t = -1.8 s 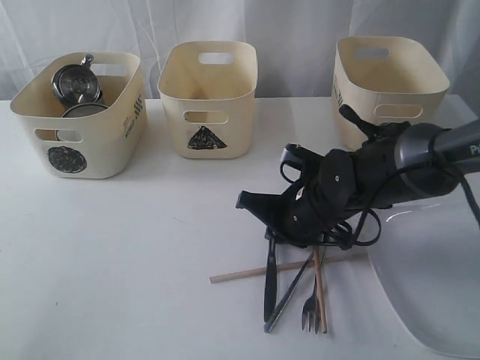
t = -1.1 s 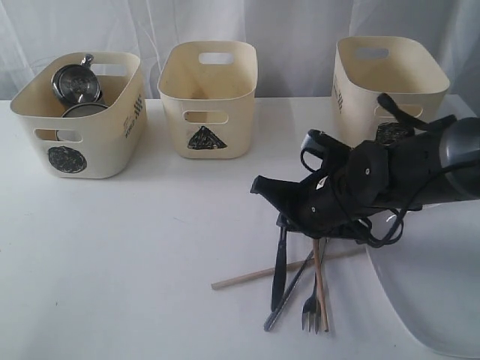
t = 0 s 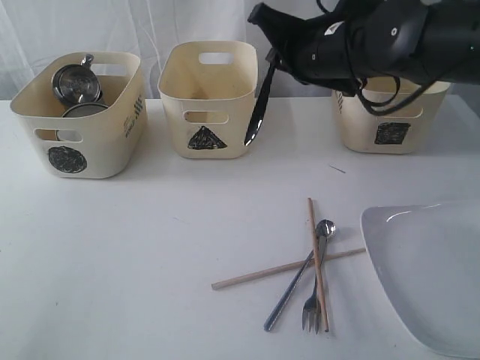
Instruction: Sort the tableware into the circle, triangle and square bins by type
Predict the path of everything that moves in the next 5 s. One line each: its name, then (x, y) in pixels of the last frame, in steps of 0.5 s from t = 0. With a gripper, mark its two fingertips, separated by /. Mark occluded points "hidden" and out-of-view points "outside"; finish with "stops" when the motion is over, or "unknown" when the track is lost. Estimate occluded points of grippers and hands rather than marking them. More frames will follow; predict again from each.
metal table knife: (263, 94) (246, 75) (245, 48) (239, 64) hidden hidden hidden hidden hidden hidden hidden
wooden chopstick: (318, 265) (318, 265) (318, 265) (318, 265) (318, 265) (318, 265) (318, 265) (318, 265) (319, 266) (317, 264) (294, 241)
robot's right gripper: (271, 60)/(277, 65) (251, 43)/(257, 47) (251, 18)/(257, 23) (242, 33)/(247, 37) (229, 47)/(239, 51) (289, 144)/(303, 141) (305, 197)/(326, 187) (306, 205)/(328, 194) (302, 221)/(323, 210) (302, 222)/(306, 221) (271, 187)/(275, 187)

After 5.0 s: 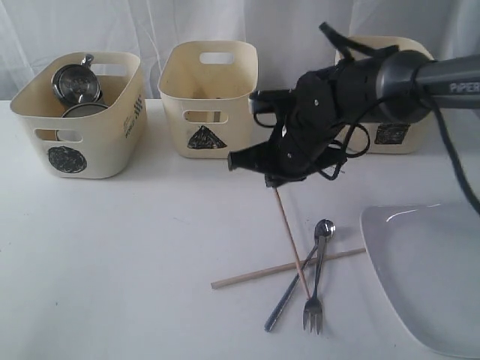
wooden chopstick: (290, 238) (278, 126) (255, 63) (238, 52) (220, 96) (216, 102) stops
robot's right gripper: (269, 180)/(273, 180) (289, 64)/(292, 66) outside (260, 12)/(263, 15) (240, 20)/(250, 28) (265, 77)/(278, 77) (310, 276)/(338, 271) (305, 272)/(332, 269) (305, 267)/(332, 266) (307, 277)/(332, 276) (307, 282)/(330, 281)

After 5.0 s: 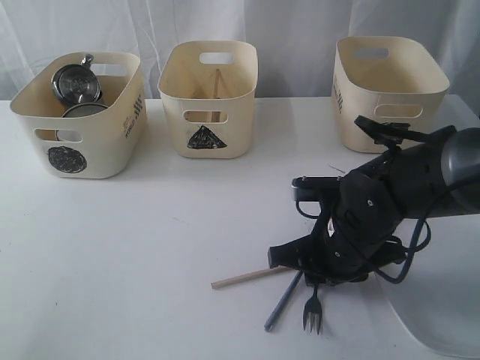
metal fork: (317, 285) (322, 290) (306, 222) (269, 92) hidden hidden hidden hidden hidden hidden hidden
robot's right gripper: (307, 282)/(331, 281) (312, 278)/(318, 278) (308, 231)/(313, 232) (270, 48)/(274, 51) (230, 40)/(233, 42) (241, 88)/(256, 88) (288, 206)/(307, 202) (291, 240)/(311, 240) (298, 247)/(318, 246) (301, 223)/(321, 224) (293, 235)/(321, 238)

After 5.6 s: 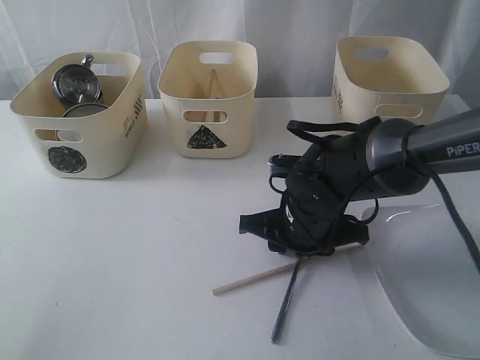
long metal spoon: (293, 279) (293, 281) (277, 280) (268, 138) (256, 47) hidden hidden hidden hidden hidden hidden
robot's right gripper: (279, 252)/(307, 254) (291, 265)/(306, 266) (276, 250)/(279, 250) (276, 107)/(279, 108) (267, 16)/(269, 18) (233, 38)/(246, 44) (304, 154)/(312, 145) (288, 236)/(292, 205) (275, 277)/(272, 245) (270, 284)/(267, 255) (271, 291)/(268, 262)

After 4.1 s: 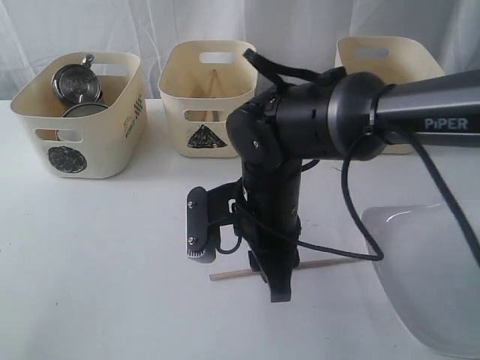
wooden chopstick: (289, 267) (289, 267) (289, 267) (266, 283) (227, 242) (254, 102) (229, 47) (211, 101) stops
robot's right gripper: (273, 279)/(269, 248) (271, 285)/(268, 256) (271, 293)/(268, 265) (228, 317)/(230, 312) (206, 228)/(211, 227) (267, 50)/(270, 54) (235, 3)/(240, 7) (220, 31)/(237, 35) (344, 154)/(369, 140) (364, 270)/(395, 234) (359, 290)/(392, 262)

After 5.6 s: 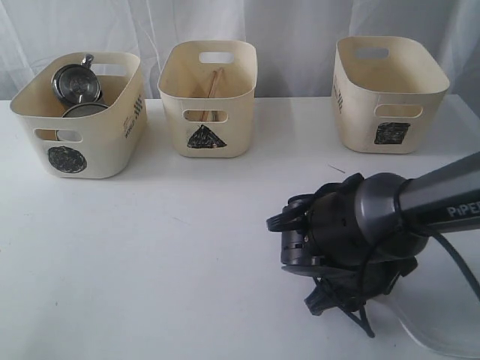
white square plate: (447, 276) (449, 258) (452, 240) (460, 217) (466, 160) (453, 52) (411, 44) (380, 69) (375, 72) (370, 70) (370, 70)
robot's right gripper: (368, 291)/(401, 267) (377, 289)/(408, 266) (364, 267)/(370, 265) (401, 210)/(404, 209) (423, 149)/(427, 147) (387, 28)/(390, 27) (342, 14)/(344, 13) (327, 42)/(329, 41) (316, 50)/(333, 45) (327, 26)/(346, 21) (359, 56)/(378, 51)

